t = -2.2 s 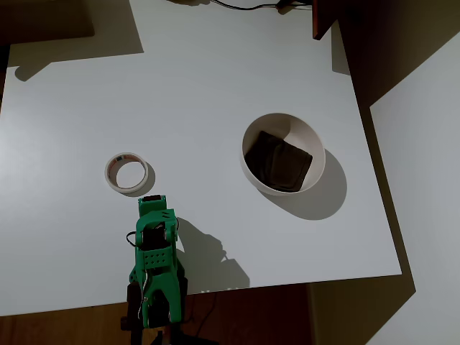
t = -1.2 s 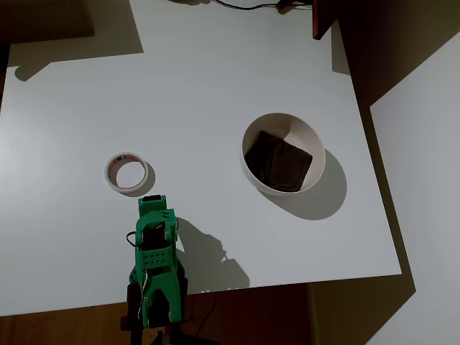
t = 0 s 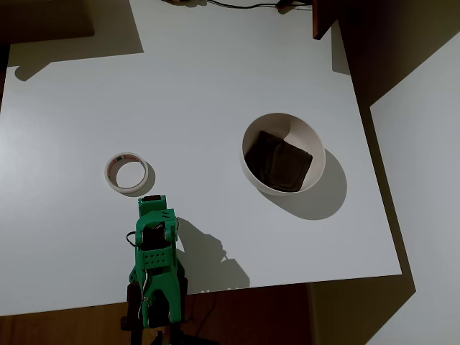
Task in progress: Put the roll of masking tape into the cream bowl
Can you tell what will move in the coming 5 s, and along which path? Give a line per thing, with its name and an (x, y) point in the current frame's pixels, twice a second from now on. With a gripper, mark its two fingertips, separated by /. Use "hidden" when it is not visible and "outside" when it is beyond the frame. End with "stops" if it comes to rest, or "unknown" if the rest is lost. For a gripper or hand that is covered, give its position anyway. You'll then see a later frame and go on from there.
gripper: (155, 201)/(155, 201) (155, 201)/(155, 201) (155, 201)/(155, 201) (155, 201)/(155, 201) (155, 201)/(155, 201) (155, 201)/(155, 201) (155, 201)/(155, 201) (155, 201)/(155, 201) (152, 201)/(152, 201) (149, 193)/(149, 193) (139, 188)/(139, 188)

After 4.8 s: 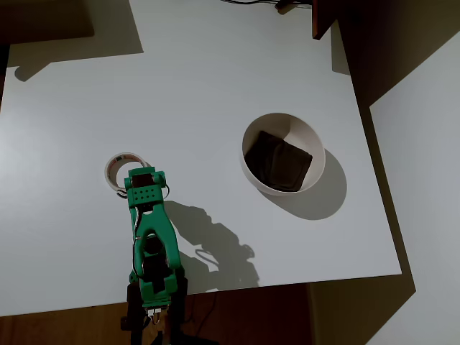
roll of masking tape: (126, 172) (126, 172) (126, 172) (126, 172) (126, 172) (126, 173) (126, 172) (128, 158) (126, 152) (149, 137) (173, 123)
gripper: (146, 190)/(146, 190) (137, 186)/(136, 180) (132, 188)/(130, 174) (132, 192)/(131, 180) (131, 193)/(130, 183) (131, 193)/(131, 190) (130, 193)/(129, 190) (132, 180)/(132, 177) (130, 174)/(130, 171) (141, 160)/(141, 157) (171, 146)/(171, 143)

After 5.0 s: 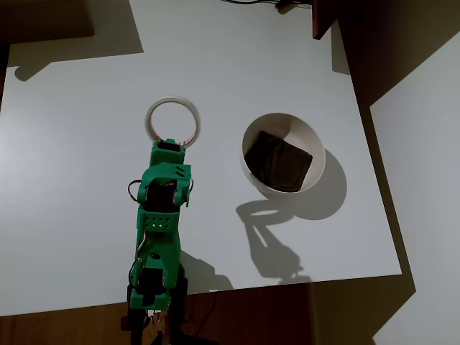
roll of masking tape: (173, 123) (215, 114) (254, 117) (276, 139) (298, 160) (293, 163) stops
gripper: (171, 146)/(171, 143) (208, 134)/(210, 131) (245, 134)/(247, 131) (278, 148)/(281, 146) (286, 170)/(288, 168) (286, 169)/(299, 160) (286, 165)/(297, 157) (287, 164)/(287, 164) (289, 153)/(289, 153) (269, 131)/(269, 131) (192, 116)/(192, 116)

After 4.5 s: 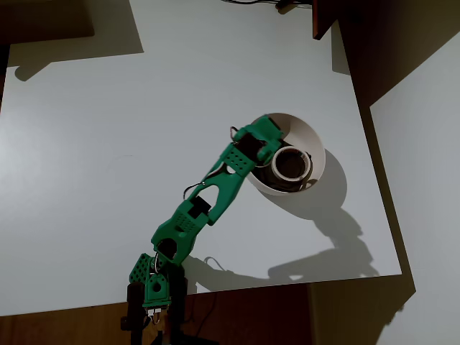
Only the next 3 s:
gripper: (269, 131)/(269, 131) (192, 116)/(192, 116) (152, 148)/(152, 148) (150, 177)/(150, 177) (153, 198)/(153, 198) (155, 205)/(155, 205) (156, 205)/(156, 204)

